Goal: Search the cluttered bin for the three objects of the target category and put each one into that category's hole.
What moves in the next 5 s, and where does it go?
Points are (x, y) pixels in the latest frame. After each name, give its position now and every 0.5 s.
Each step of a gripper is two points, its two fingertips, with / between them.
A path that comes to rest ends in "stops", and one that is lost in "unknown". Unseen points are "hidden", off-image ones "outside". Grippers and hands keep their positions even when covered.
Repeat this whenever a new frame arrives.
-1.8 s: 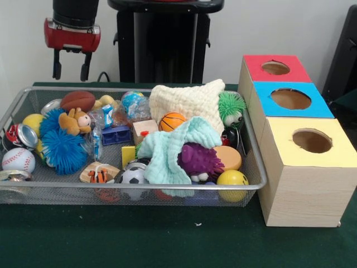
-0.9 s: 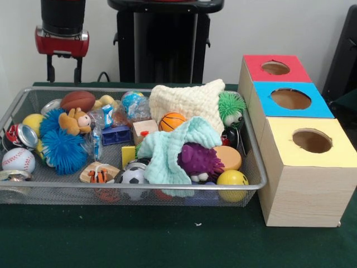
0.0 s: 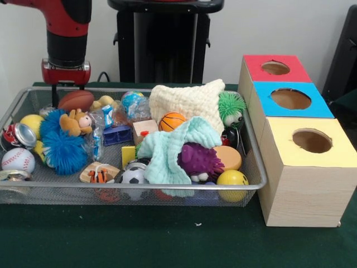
brown toy football: (76, 102) (62, 100) (63, 104) (64, 107) (66, 107) (69, 106) (69, 106) (72, 106) (86, 110) (103, 117) (104, 119)
yellow tennis ball: (33, 127) (29, 124) (25, 121) (22, 120) (22, 120) (22, 120) (22, 120) (21, 121) (25, 123) (40, 122) (63, 121)
plush monkey: (76, 123) (76, 123) (76, 125) (77, 127) (77, 127) (77, 127) (77, 127) (78, 128) (82, 143) (84, 169) (79, 178)
crushed gold can: (51, 113) (39, 113) (40, 115) (41, 117) (43, 117) (44, 117) (44, 117) (45, 119) (58, 119) (77, 118) (81, 117)
crushed black and red can: (18, 137) (17, 135) (15, 137) (14, 138) (14, 138) (14, 138) (14, 138) (13, 139) (15, 139) (24, 137) (30, 138)
blue spiky ball: (57, 125) (57, 125) (55, 128) (54, 131) (54, 131) (54, 131) (54, 131) (55, 131) (69, 134) (88, 140) (90, 141)
crushed clear plastic bottle: (107, 116) (107, 116) (107, 117) (107, 117) (107, 117) (107, 117) (107, 117) (108, 117) (115, 120) (126, 123) (131, 121)
gripper: (73, 108)/(55, 108) (56, 111)/(38, 110) (52, 127)/(33, 126) (53, 128)/(34, 128) (53, 129)/(35, 128) (53, 129)/(37, 128) (53, 130)/(37, 128) (55, 130)/(38, 129) (73, 133)/(56, 132) (100, 128)/(82, 128) (106, 126)/(89, 126)

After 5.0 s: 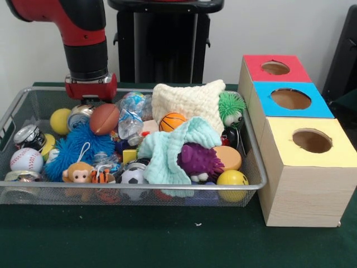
colorful crumpled wrapper: hidden hidden hidden (114, 121) (114, 119) (109, 120) (106, 119) stops
brown toy football: (104, 119) (103, 119) (112, 129) (119, 137) (118, 137) (117, 138) stops
yellow tennis ball: (63, 121) (66, 122) (68, 120) (68, 117) (56, 114) (45, 114) (41, 114) (42, 114) (41, 116) stops
crushed gold can: (81, 117) (81, 117) (85, 115) (86, 113) (78, 114) (72, 114) (70, 114) (69, 114) (72, 114) (71, 115) (70, 116)
blue spiky ball: (90, 141) (90, 141) (89, 139) (88, 136) (86, 135) stops
crushed clear plastic bottle: (131, 121) (130, 122) (137, 119) (143, 117) (145, 118) (142, 118) stops
gripper: (106, 126)/(89, 126) (106, 126)/(88, 126) (111, 125)/(93, 125) (130, 117)/(112, 117) (133, 115)/(115, 115) (115, 120)/(97, 119) (99, 129)/(84, 129) (78, 129)/(78, 129) (74, 110)/(74, 110) (89, 90)/(72, 89) (95, 92)/(78, 91)

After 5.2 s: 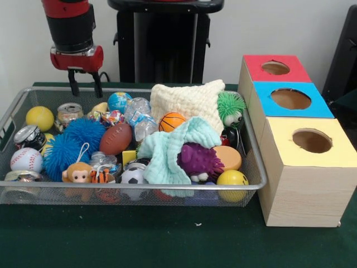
gripper: (93, 99)/(76, 98) (95, 112)/(78, 111) (109, 115)/(93, 114) (115, 115)/(99, 114) (110, 117)/(110, 117) (112, 116)/(112, 116) (103, 110)/(103, 110) (104, 98)/(104, 98) (110, 91)/(92, 91) (106, 95)/(88, 94) (107, 110)/(89, 110)

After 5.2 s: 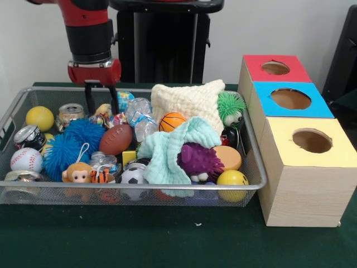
colorful crumpled wrapper: (108, 120) (109, 120) (108, 122) (108, 121) (105, 113) (100, 106) (97, 104) (95, 103) (97, 102) (103, 99) (113, 93)
gripper: (111, 115)/(94, 114) (116, 117)/(99, 116) (109, 116)/(108, 116) (106, 115)/(106, 115) (100, 100)/(100, 100) (95, 94)/(95, 94) (92, 92)/(92, 92) (91, 91)/(91, 91) (92, 91)/(92, 91) (100, 88)/(100, 88) (109, 81)/(109, 81)

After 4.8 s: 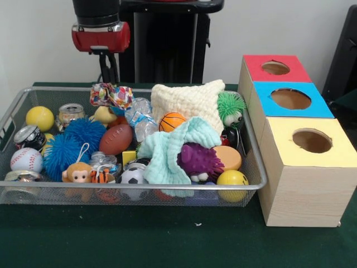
colorful crumpled wrapper: (112, 95) (119, 87) (143, 84) (180, 83) (195, 82) (207, 88) (224, 99) (239, 104) (256, 105) (271, 104) (281, 106)
gripper: (108, 83)/(108, 83) (115, 74)/(115, 74) (146, 70)/(146, 70) (181, 69)/(181, 69) (197, 69)/(197, 69) (206, 74)/(206, 74) (227, 86)/(227, 86) (243, 90)/(243, 90) (260, 89)/(260, 89) (278, 86)/(278, 86) (285, 88)/(285, 88)

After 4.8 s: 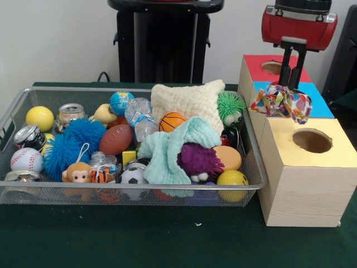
colorful crumpled wrapper: (281, 103) (282, 111) (285, 117) (289, 117) (291, 121) (300, 129) (302, 131) stops
gripper: (284, 86)/(284, 86) (285, 94)/(285, 94) (292, 108)/(292, 108) (299, 111)/(299, 111) (301, 112)/(301, 112) (316, 111)/(316, 111) (333, 109)/(333, 109) (329, 109)/(329, 109) (310, 108)/(310, 108) (286, 111)/(286, 111) (271, 116)/(271, 116)

